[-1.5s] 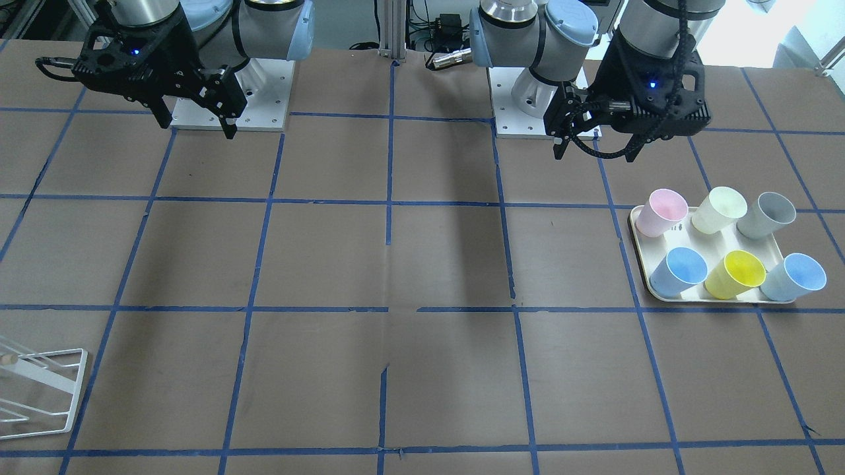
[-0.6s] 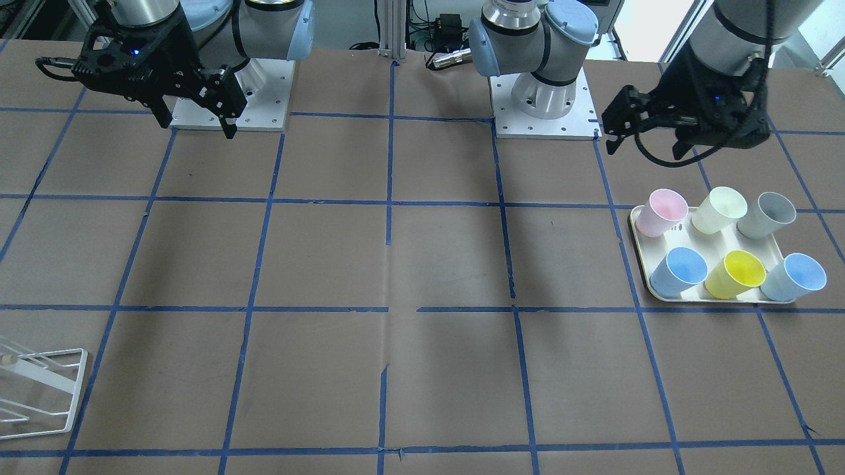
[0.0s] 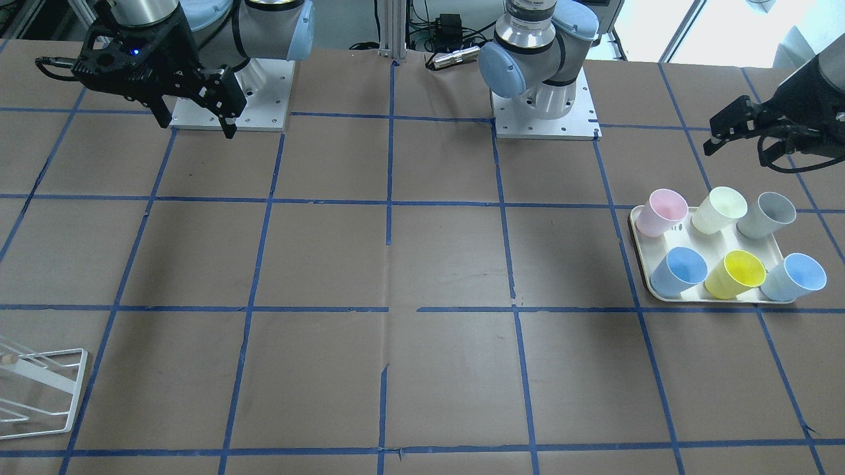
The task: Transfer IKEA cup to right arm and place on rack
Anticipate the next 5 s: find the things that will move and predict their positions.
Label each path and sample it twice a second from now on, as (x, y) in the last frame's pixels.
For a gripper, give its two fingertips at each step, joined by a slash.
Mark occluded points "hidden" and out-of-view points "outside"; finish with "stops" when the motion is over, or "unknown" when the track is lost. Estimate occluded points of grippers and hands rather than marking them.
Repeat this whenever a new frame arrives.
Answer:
cream white plastic cup: (718, 210) (718, 210) (718, 210) (718, 210) (717, 210) (716, 210) (714, 210) (713, 210) (725, 189) (743, 161) (649, 135)
robot's left gripper: (757, 162)/(705, 153) (789, 188)/(740, 173) (791, 217)/(746, 196) (779, 231)/(739, 208) (767, 232)/(729, 208) (760, 230)/(724, 208) (743, 227)/(725, 216) (732, 219)/(731, 219) (746, 209)/(745, 208) (764, 173)/(762, 172) (680, 158)/(679, 157)
robot's right gripper: (232, 137)/(174, 128) (232, 137)/(174, 128) (235, 137)/(178, 128) (239, 131)/(181, 124) (295, 112)/(243, 124) (340, 71)/(302, 107) (351, 35)/(335, 86) (354, 12)/(357, 69) (352, 7)/(363, 66) (354, 28)/(365, 84) (357, 31)/(371, 85)

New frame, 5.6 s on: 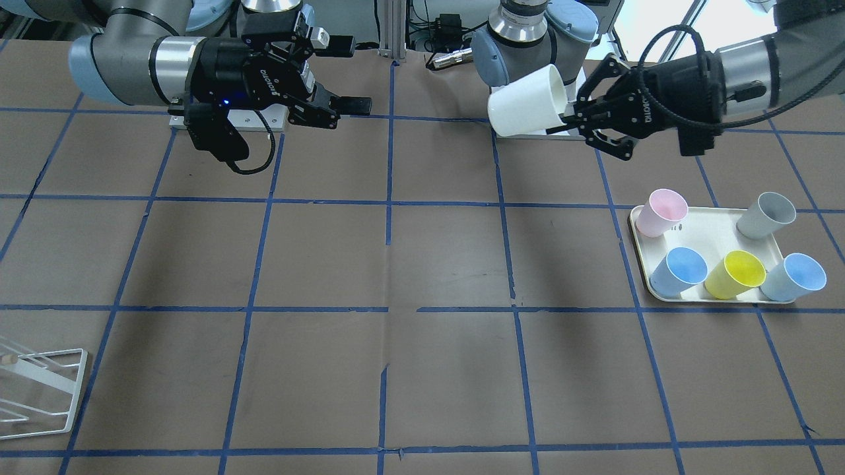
cream white plastic cup: (528, 102) (485, 88) (443, 74) (407, 63) (404, 59) (401, 55) (400, 54) (400, 54) (376, 77) (340, 110) (297, 142)
robot's left gripper: (546, 128)/(545, 127) (477, 122)/(477, 120) (431, 103)/(431, 101) (423, 94)/(423, 92) (418, 90)/(418, 87) (417, 88)/(417, 86) (417, 88)/(417, 85) (418, 89)/(417, 84) (427, 112)/(423, 58) (448, 117)/(442, 40) (480, 152)/(457, 94)
robot's right gripper: (353, 53)/(369, 105) (350, 57)/(367, 108) (348, 71)/(366, 117) (349, 70)/(367, 113) (353, 50)/(370, 95) (364, 37)/(380, 84) (375, 42)/(386, 79) (377, 44)/(387, 77) (368, 50)/(380, 82) (320, 74)/(336, 105) (291, 127)/(286, 147)

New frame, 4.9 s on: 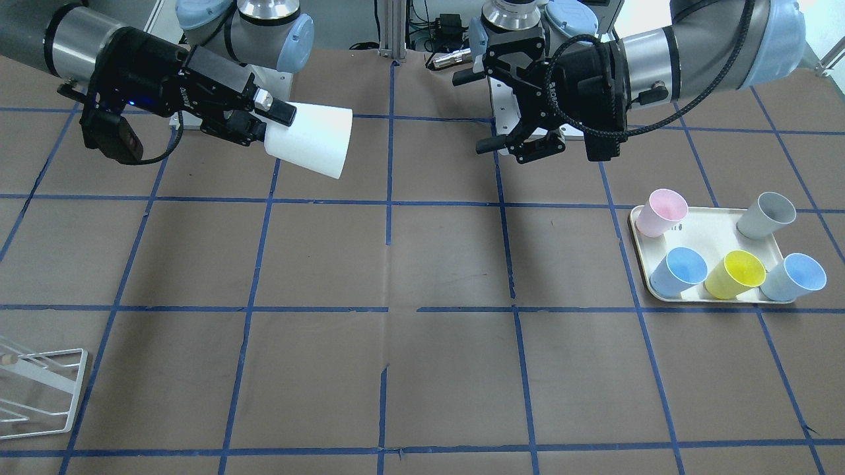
cream white plastic cup: (309, 139) (229, 165) (140, 187) (72, 215) (37, 251) (2, 288) (0, 309) (5, 320) (12, 328) stops
robot's left gripper: (473, 144)/(453, 83) (526, 196)/(484, 160) (583, 209)/(522, 198) (616, 171)/(550, 169) (628, 169)/(565, 164) (619, 166)/(555, 160) (610, 162)/(545, 155) (620, 162)/(556, 159) stops
robot's right gripper: (296, 119)/(295, 141) (243, 154)/(219, 163) (161, 169)/(121, 173) (78, 204)/(33, 207) (22, 245)/outside outside outside (4, 308)/outside (20, 316)/outside (27, 320)/outside (31, 315)/outside

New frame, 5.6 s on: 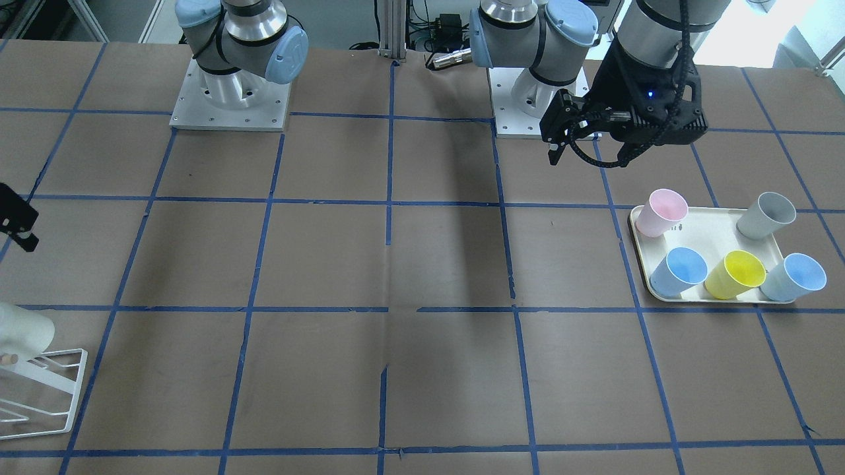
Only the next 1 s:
robot's right gripper: (37, 250)/outside (129, 181)/(63, 178) (225, 141)/(161, 142)

